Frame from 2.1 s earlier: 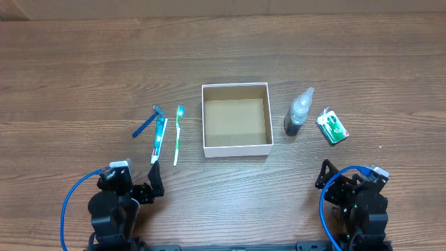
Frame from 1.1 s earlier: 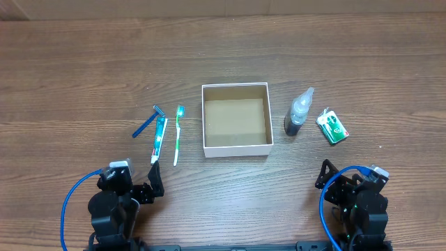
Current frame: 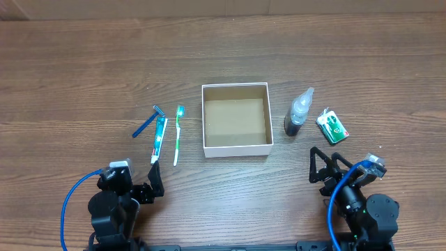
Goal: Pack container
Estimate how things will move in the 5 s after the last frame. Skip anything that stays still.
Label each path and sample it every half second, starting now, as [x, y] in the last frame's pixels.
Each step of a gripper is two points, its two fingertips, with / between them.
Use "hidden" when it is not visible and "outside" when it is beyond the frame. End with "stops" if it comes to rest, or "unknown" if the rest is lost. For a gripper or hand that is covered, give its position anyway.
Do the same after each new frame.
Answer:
clear pump bottle with dark liquid: [298, 113] [298, 113] [298, 113] [298, 113] [302, 104] [257, 108] [252, 104] stops
green soap packet: [332, 128] [332, 128] [332, 128] [332, 128] [332, 128] hidden hidden [332, 128] [329, 128] [322, 123] [297, 112]
robot's right gripper: [313, 150]/[336, 155] [314, 95]/[349, 108] [295, 99]/[326, 106] [299, 107]/[312, 110] [303, 98]/[318, 101] [255, 98]/[270, 98] [250, 102]/[287, 102] [327, 96]/[365, 105] [314, 123]/[346, 126] [319, 134]/[337, 137] [286, 111]/[303, 109]

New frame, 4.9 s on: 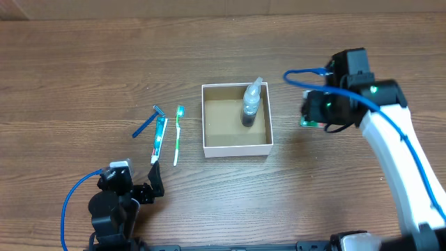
green soap packet: [312, 110] [241, 121] [231, 131] [227, 132] stops
blue razor: [148, 121] [148, 121] [148, 121] [148, 121] [148, 121] [148, 121] [148, 121] [154, 119] [179, 113] [205, 107] [215, 109]
robot's left gripper: [123, 167]/[157, 163] [123, 167]/[157, 163] [123, 167]/[157, 163] [125, 163]/[156, 157] [96, 107]/[134, 98] [123, 120]/[155, 118] [114, 113]/[145, 117] [130, 122]/[151, 125] [142, 116]/[142, 116] [211, 90]/[211, 91] [185, 111]/[209, 117]
robot's right gripper: [306, 112]/[323, 113] [239, 125]/[250, 112] [244, 138]/[262, 124] [325, 95]/[359, 112] [335, 94]/[367, 113] stops

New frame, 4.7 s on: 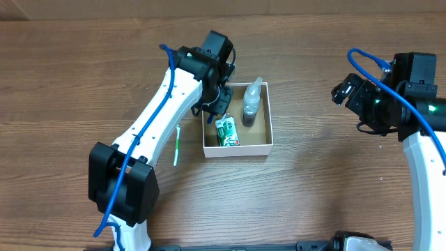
blue razor: [215, 107] [214, 112] [213, 116] stops
toothpaste tube: hidden hidden [159, 139] [159, 138] [176, 126] [223, 107] [228, 105] stops
green and white toothbrush: [178, 135] [178, 135] [178, 135] [178, 135] [178, 135] [178, 135] [178, 135] [177, 130] [176, 119] [204, 104] [213, 111]
robot's left gripper: [214, 107]/[219, 109] [147, 98]/[175, 101] [153, 127]/[171, 130] [159, 143]/[165, 144] [168, 105]/[174, 106] [213, 109]/[224, 113] [160, 108]/[178, 108] [172, 136]/[185, 136] [176, 141]/[178, 141] [209, 99]/[209, 99] [206, 118]/[218, 121]

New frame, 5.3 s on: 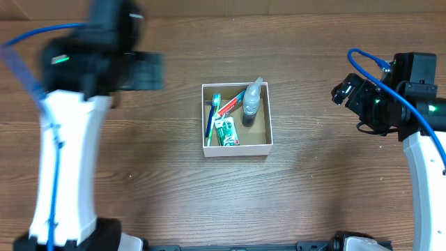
robot's left gripper: [109, 75]/[155, 73] [44, 91]/[91, 74] [45, 91]/[91, 74] [45, 91]/[91, 74] [45, 91]/[91, 74] [45, 91]/[91, 74] [45, 91]/[91, 74] [45, 91]/[91, 74] [44, 82]/[93, 64] [95, 148]/[133, 136] [105, 162]/[141, 153]
robot's right gripper: [335, 94]/[367, 113] [335, 94]/[367, 113] [362, 101]/[401, 119] [331, 150]/[364, 160] [327, 155]/[358, 165] stops

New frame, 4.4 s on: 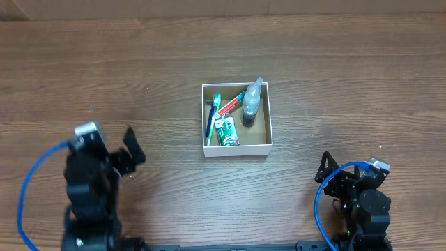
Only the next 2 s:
robot's left gripper: [91, 140]/[130, 127] [104, 162]/[140, 152] [110, 165]/[145, 157] stops

